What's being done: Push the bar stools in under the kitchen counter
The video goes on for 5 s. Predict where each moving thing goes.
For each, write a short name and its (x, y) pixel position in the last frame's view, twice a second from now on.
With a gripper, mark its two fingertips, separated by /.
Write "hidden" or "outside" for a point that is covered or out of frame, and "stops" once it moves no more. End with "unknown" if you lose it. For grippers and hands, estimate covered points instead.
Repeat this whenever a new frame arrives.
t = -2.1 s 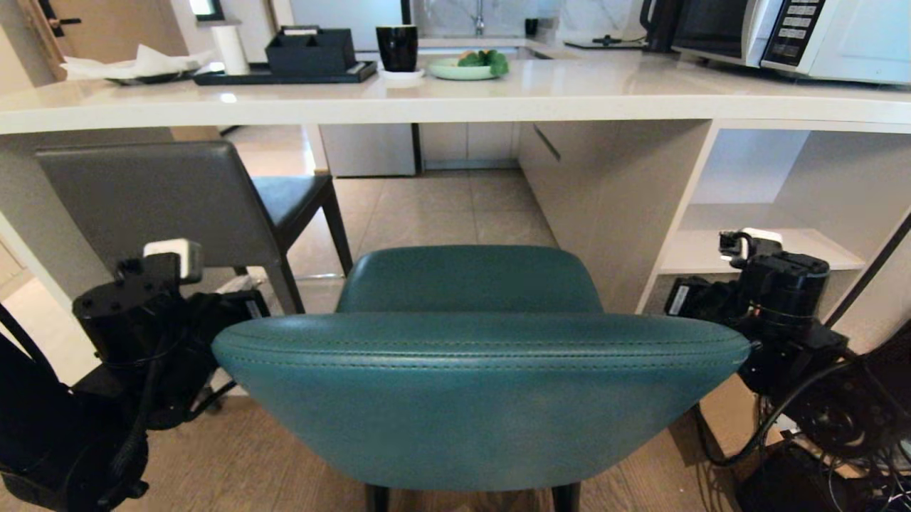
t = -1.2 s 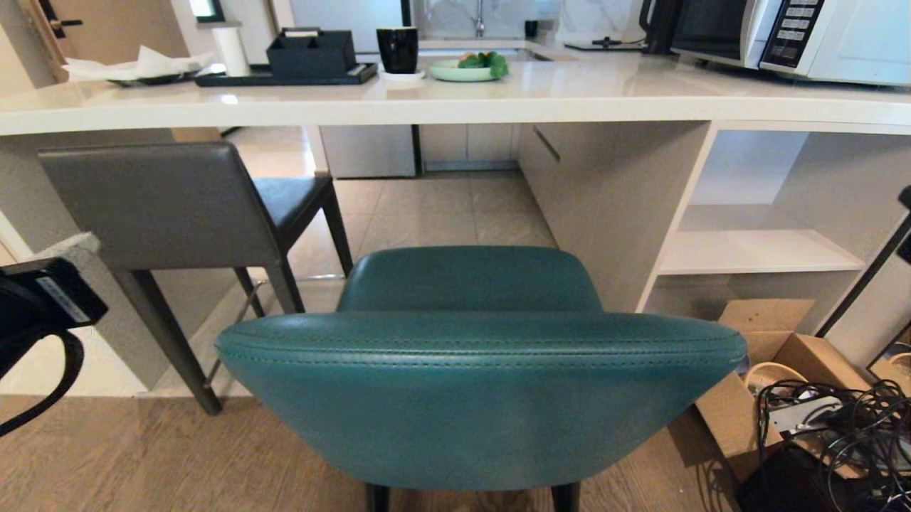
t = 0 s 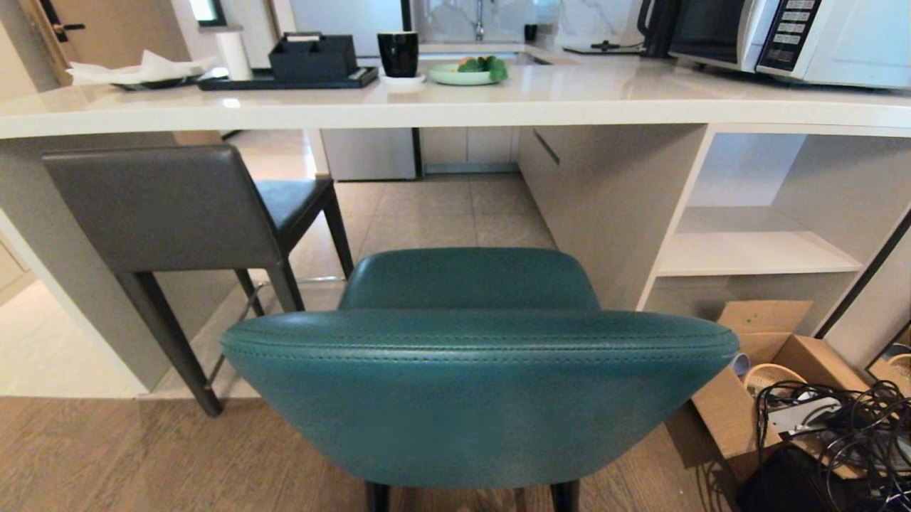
grey leather bar stool: (201, 266) (201, 266) (201, 266) (201, 266) (201, 266) (201, 266) (201, 266) (204, 269) (207, 272) (212, 274) (222, 273)

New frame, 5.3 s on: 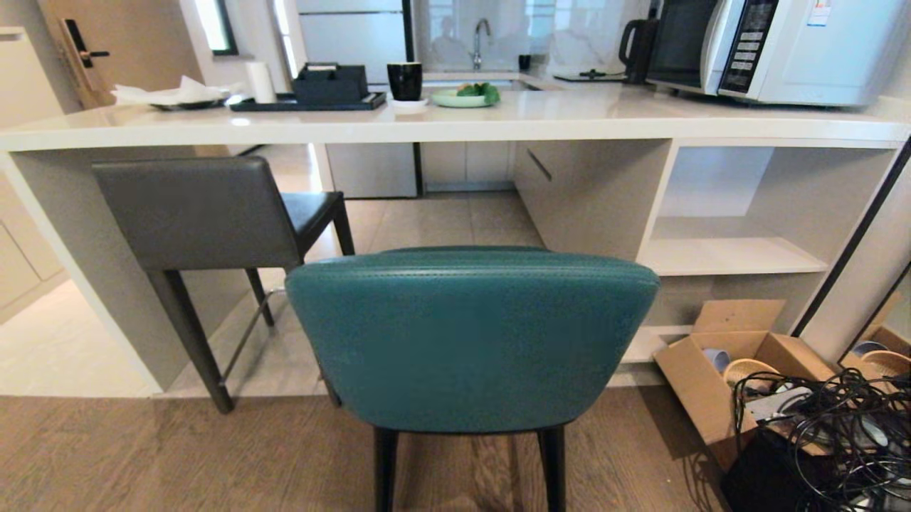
grey leather bar stool: (228, 272) (250, 272) (272, 273) (295, 273) (329, 272) (367, 272) (408, 272) (451, 270) (461, 270) (462, 276) (463, 284)

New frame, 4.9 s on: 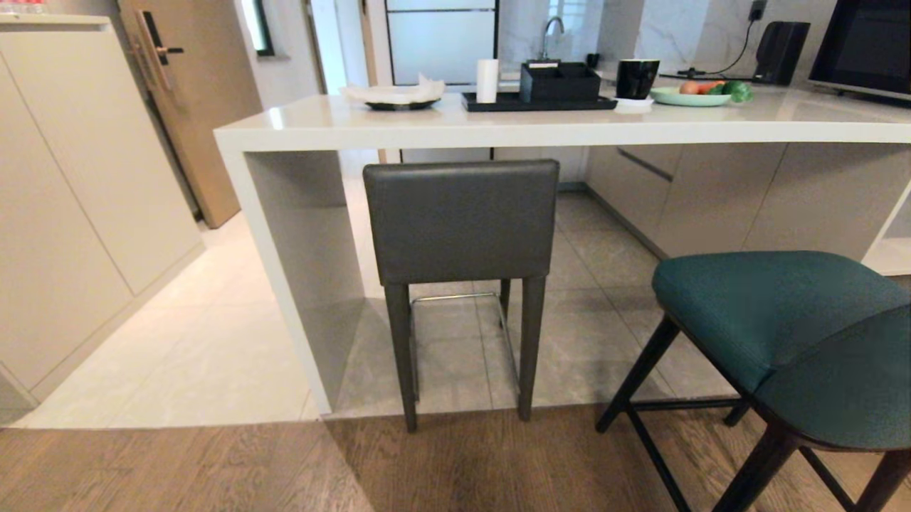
grey leather bar stool: (463, 282) (466, 306) (469, 336) (470, 353) (470, 360) (470, 360) (470, 360) (470, 360) (470, 360) (470, 360) (469, 353)

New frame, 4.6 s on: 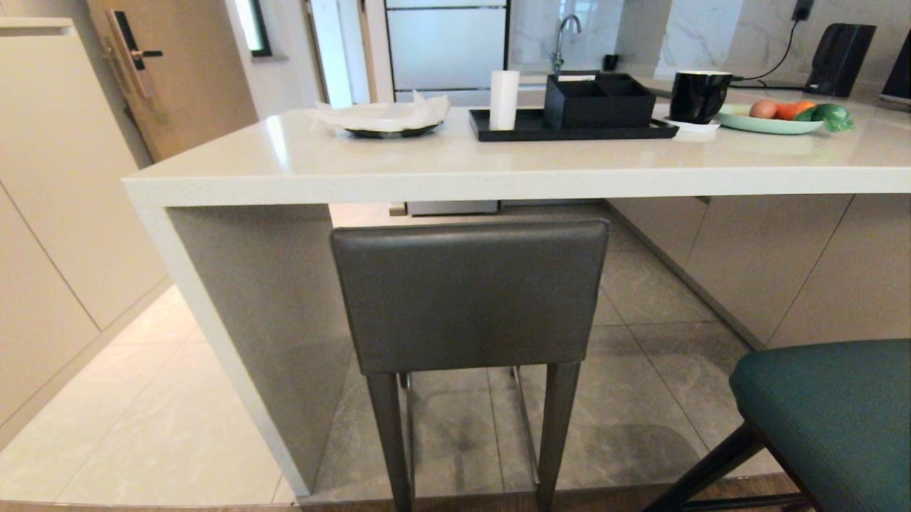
grey leather bar stool: (470, 360) (469, 351) (468, 340) (468, 337) (468, 337) (480, 348) (491, 359) (502, 382) (517, 430) stops

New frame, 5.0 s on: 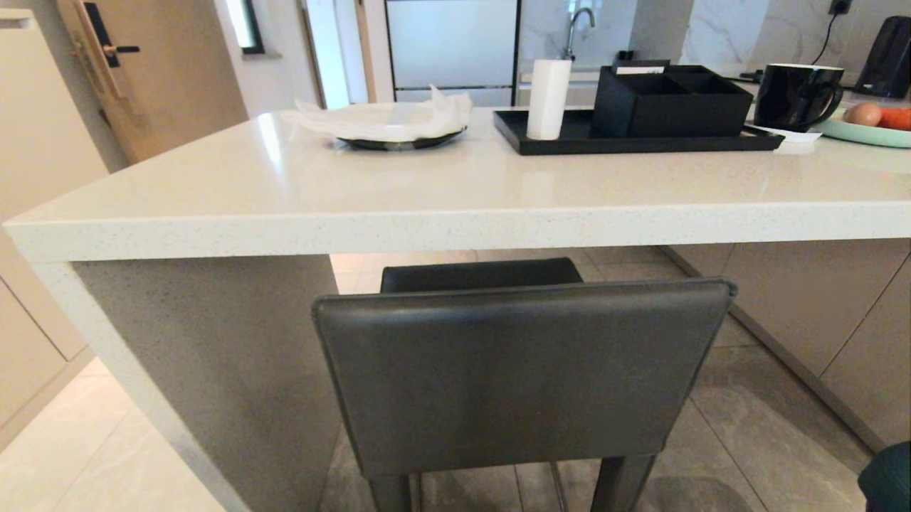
robot's left gripper: outside (22, 437)/(25, 438) (204, 384)/(206, 385) (301, 378)/(303, 379) (317, 388)/(318, 389) (322, 383)/(324, 384) (317, 378)/(337, 395) (292, 365)/(312, 399) (316, 339)/(327, 383) (348, 344)/(356, 397) (362, 341)/(372, 397)
robot's right gripper: outside outside (868, 409)/(869, 409) (809, 435)/(810, 434) (782, 391)/(783, 391) (761, 401)/(761, 400) (760, 399)/(761, 375) (756, 395)/(748, 358) (735, 392)/(726, 353) (686, 386)/(675, 343) (667, 393)/(655, 347)

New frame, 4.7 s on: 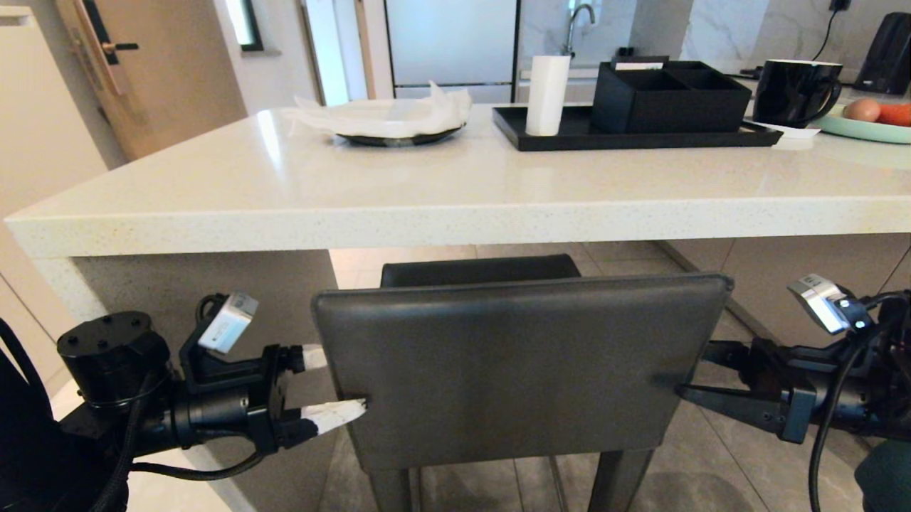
grey leather bar stool: (518, 432) (512, 427) (508, 424) (509, 425) (511, 427) (511, 429) (511, 431) (510, 431) (505, 428) (493, 422) (491, 421)
robot's left gripper: (357, 343)/(364, 398) (364, 341)/(375, 397) (368, 340)/(379, 398) (373, 341)/(382, 402) (371, 343)/(381, 407) (367, 343)/(378, 408) (364, 340)/(376, 405) (362, 337)/(376, 401) (359, 331)/(371, 397) (358, 332)/(370, 399) (321, 326)/(337, 376)
robot's right gripper: (673, 388)/(662, 343) (659, 393)/(650, 347) (658, 395)/(648, 349) (658, 393)/(649, 347) (659, 394)/(649, 348) (660, 393)/(650, 346) (660, 392)/(651, 345) (646, 373)/(645, 332) (609, 367)/(615, 329) (584, 356)/(596, 320) (612, 358)/(623, 322)

